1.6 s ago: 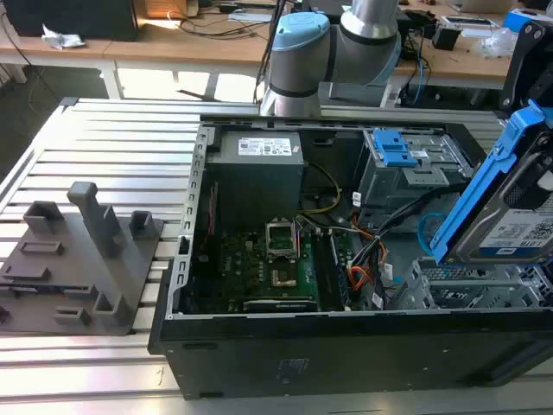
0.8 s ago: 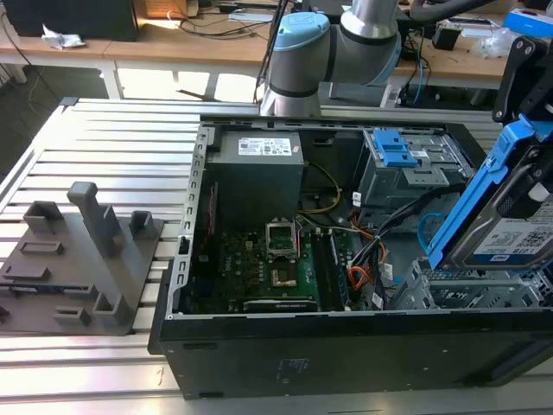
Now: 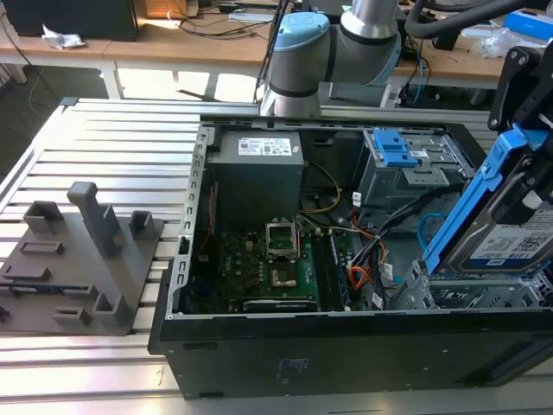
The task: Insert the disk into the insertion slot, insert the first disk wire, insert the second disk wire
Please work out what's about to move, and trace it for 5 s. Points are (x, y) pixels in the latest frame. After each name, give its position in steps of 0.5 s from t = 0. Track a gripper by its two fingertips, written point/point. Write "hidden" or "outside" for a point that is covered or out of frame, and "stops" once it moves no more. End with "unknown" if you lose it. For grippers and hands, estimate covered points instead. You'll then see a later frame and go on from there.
hard disk in blue caddy: (518, 214) (514, 218) (510, 222) (507, 226) (503, 231) (506, 226) (511, 223) (516, 220) (516, 220) (510, 225) (506, 226)
gripper: (488, 194)/(505, 218) (486, 198)/(502, 222) (482, 203)/(498, 227) (481, 205)/(496, 230) (477, 213)/(492, 237) (481, 206)/(496, 229) (485, 202)/(500, 225) (490, 200)/(505, 222) (490, 203)/(504, 225) (485, 206)/(500, 227) (481, 207)/(495, 228)

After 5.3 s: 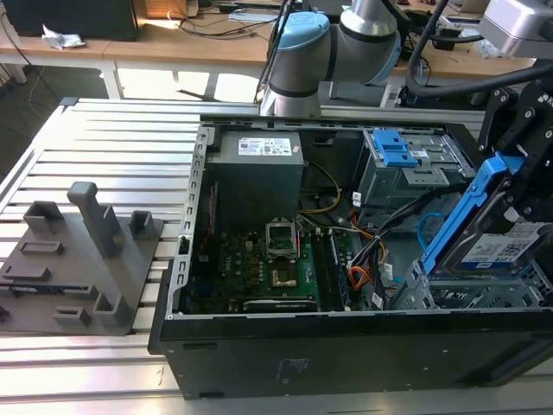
hard disk in blue caddy: (504, 226) (501, 229) (499, 232) (496, 235) (495, 238) (493, 240) (491, 243) (489, 245) (486, 248) (485, 251) (483, 253)
gripper: (479, 206)/(492, 227) (475, 211)/(488, 232) (474, 212)/(487, 234) (473, 214)/(485, 236) (471, 217)/(483, 238) (469, 219)/(482, 240) (467, 222)/(480, 243) (465, 225)/(477, 246) (464, 227)/(476, 248) (462, 230)/(474, 251) (461, 232)/(472, 253)

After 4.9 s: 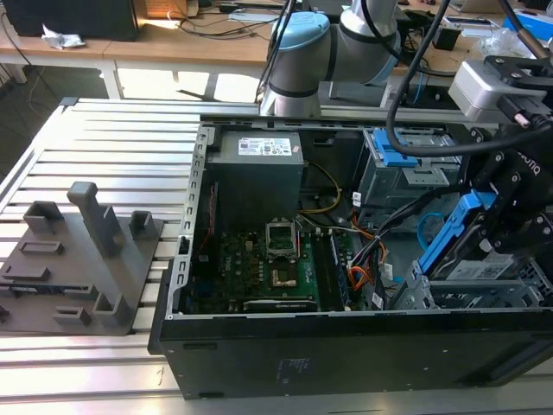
hard disk in blue caddy: (483, 252) (481, 256) (480, 258) (479, 259) (477, 262) (476, 263) (469, 272) (455, 292) (452, 296) stops
gripper: (461, 232)/(472, 253) (459, 235)/(470, 256) (458, 237)/(469, 258) (456, 238)/(467, 259) (454, 241)/(465, 262) (453, 244)/(463, 264) (453, 244)/(463, 265) (452, 242)/(465, 267) (457, 254)/(458, 255) stops

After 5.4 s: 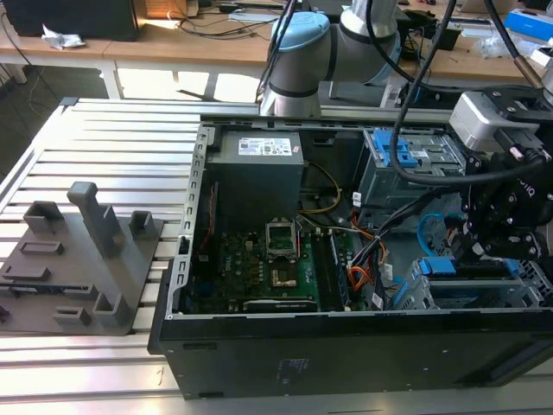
gripper: (467, 254)/(467, 254) (482, 246)/(482, 246) (479, 236)/(479, 236) (484, 228)/(485, 228) (476, 211)/(476, 211) (474, 206)/(474, 206) (473, 204)/(475, 208) (471, 202)/(477, 211) (472, 203)/(477, 212) stops

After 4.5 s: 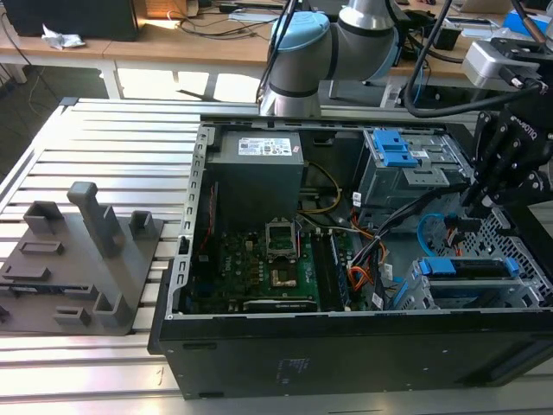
gripper: (471, 204)/(476, 213) (470, 207)/(474, 215) (468, 209)/(473, 217) (468, 210)/(472, 219) (466, 212)/(471, 220) (465, 214)/(470, 222) (464, 215)/(469, 224) (463, 217)/(468, 225) (462, 218)/(467, 227) (462, 219)/(467, 228) (466, 216)/(471, 225)

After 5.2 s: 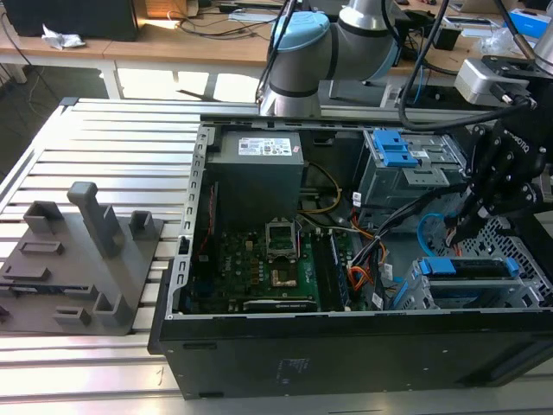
multicoloured power wire with black connector: (457, 235) (458, 236) (459, 237) (461, 238) (463, 240) (462, 237) (461, 236) (461, 237) (464, 240) (468, 244) (473, 248)
gripper: (468, 215)/(473, 224) (469, 217)/(474, 226) (471, 222)/(476, 231) (472, 224)/(477, 233) (474, 215)/(484, 232) (475, 216)/(485, 233) (470, 223)/(479, 241) (469, 224)/(479, 242) (474, 232)/(476, 236) (482, 246)/(485, 251) (489, 250)/(491, 255)

